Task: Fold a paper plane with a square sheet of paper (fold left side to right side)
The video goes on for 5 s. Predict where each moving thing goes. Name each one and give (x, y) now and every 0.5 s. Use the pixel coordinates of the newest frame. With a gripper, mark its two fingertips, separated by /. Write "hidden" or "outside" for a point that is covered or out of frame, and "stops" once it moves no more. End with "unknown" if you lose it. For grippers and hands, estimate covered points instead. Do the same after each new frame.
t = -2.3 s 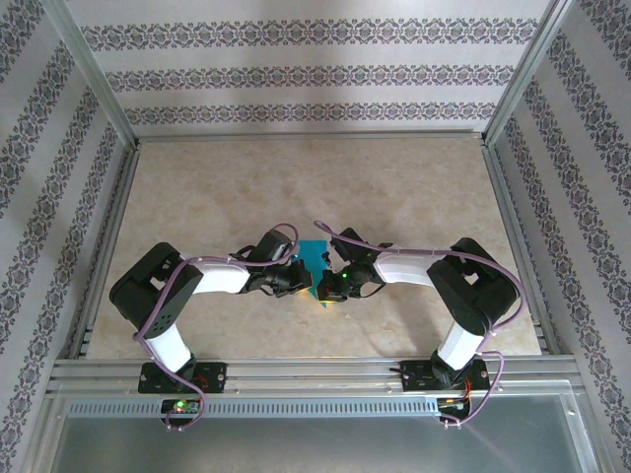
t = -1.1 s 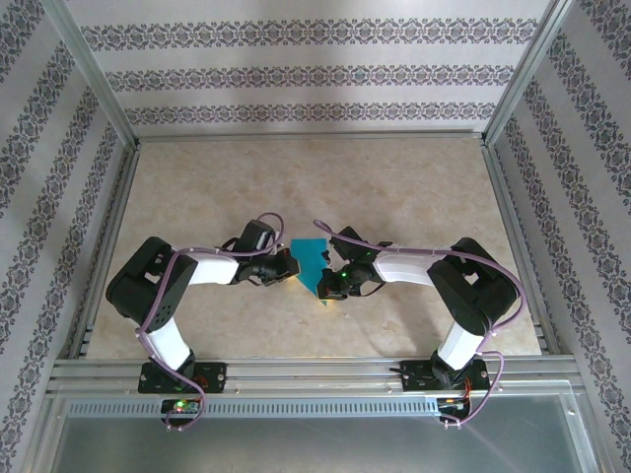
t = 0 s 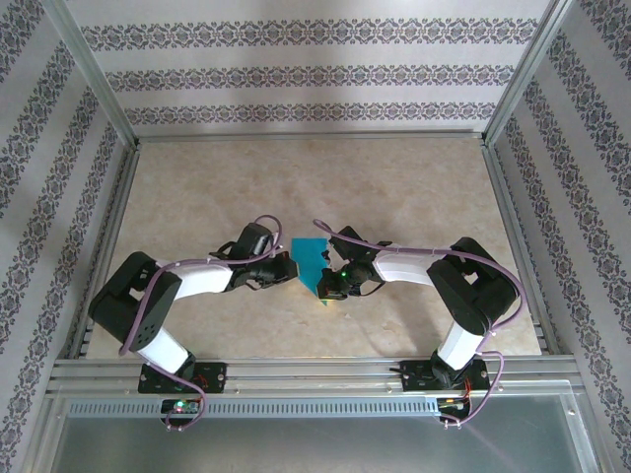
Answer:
robot's left gripper: (298, 273)/(298, 273) (306, 270)/(306, 270) (304, 275)/(304, 275) (304, 275)/(304, 275) (304, 275)/(304, 275) (304, 275)/(304, 275) (307, 273)/(307, 273) (314, 273)/(314, 273) (314, 265)/(321, 265) (288, 241)/(302, 239) (280, 247)/(294, 244)
robot's right gripper: (321, 298)/(322, 298) (321, 297)/(322, 297) (322, 296)/(323, 296) (310, 286)/(311, 286) (311, 288)/(311, 288) (327, 299)/(328, 300) (345, 289)/(349, 290) (353, 258)/(370, 265) (354, 251)/(372, 259) (337, 262)/(352, 265) (327, 264)/(338, 265)

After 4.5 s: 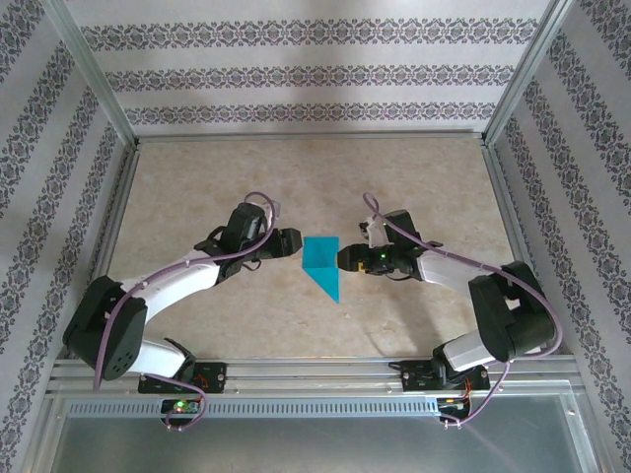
blue folded paper: (323, 263) (323, 263) (324, 262) (328, 257) (327, 257) (322, 253) (318, 252) (317, 251) (317, 251) (315, 253) (311, 257)
robot's left gripper: (288, 241)/(301, 239) (280, 247)/(294, 244) (278, 247)/(293, 241) (300, 246)/(312, 239) (312, 243)/(318, 240) (315, 239)/(315, 239) (312, 230)/(313, 230) (312, 230)/(312, 230) (311, 232)/(311, 232) (310, 233)/(311, 233) (299, 239)/(306, 234)
robot's right gripper: (336, 262)/(351, 265) (327, 264)/(338, 265) (333, 262)/(334, 262) (339, 256)/(340, 256) (341, 255)/(342, 255) (346, 255)/(356, 254) (333, 281)/(345, 276) (321, 279)/(333, 272) (324, 275)/(333, 270) (326, 273)/(331, 270) (329, 272)/(330, 272)

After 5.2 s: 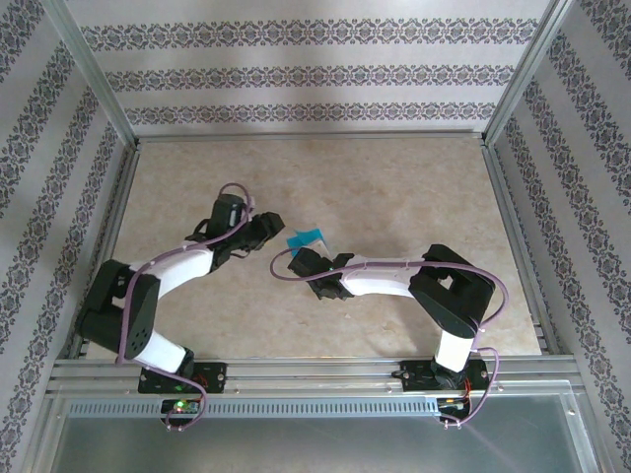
robot's left gripper: (275, 232)/(284, 225) (263, 247)/(271, 240) (282, 266)/(291, 259) (301, 262)/(311, 255) (307, 259)/(316, 252) stops

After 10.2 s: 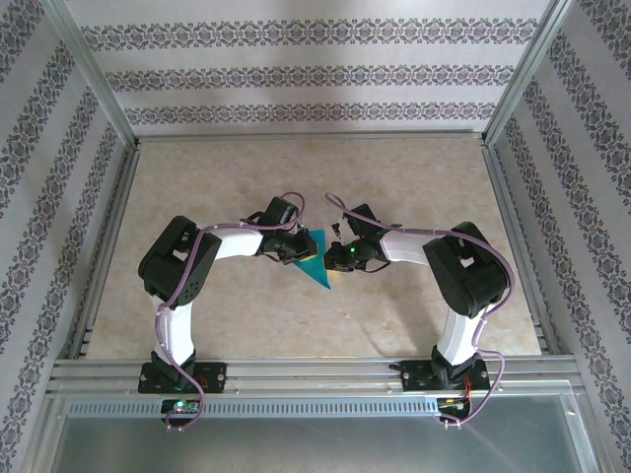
robot's right gripper: (325, 267)/(327, 267) (327, 253)/(333, 255) (317, 275)/(317, 276) (318, 283)/(318, 283) (319, 286)/(319, 286) (319, 287)/(320, 287) (319, 288)/(320, 288) (319, 288)/(320, 288) (319, 289)/(320, 289) (323, 298)/(323, 298) (321, 278)/(322, 278)

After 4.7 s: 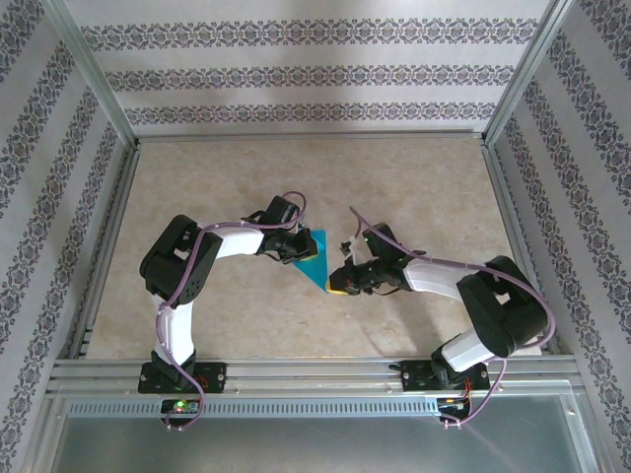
robot's left gripper: (315, 255)/(316, 255) (315, 255)/(316, 255) (315, 255)/(316, 254) (313, 251)/(315, 250) (299, 230)/(300, 229) (282, 218)/(284, 217) (314, 252)/(316, 252) stops
robot's right gripper: (327, 289)/(327, 289) (321, 277)/(322, 277) (324, 280)/(324, 280) (322, 279)/(323, 280) (322, 279)/(322, 279) (325, 280)/(326, 280) (327, 280)/(328, 280) (329, 279)/(330, 280) (321, 263)/(322, 263) (316, 265)/(317, 265) (318, 268)/(319, 268)

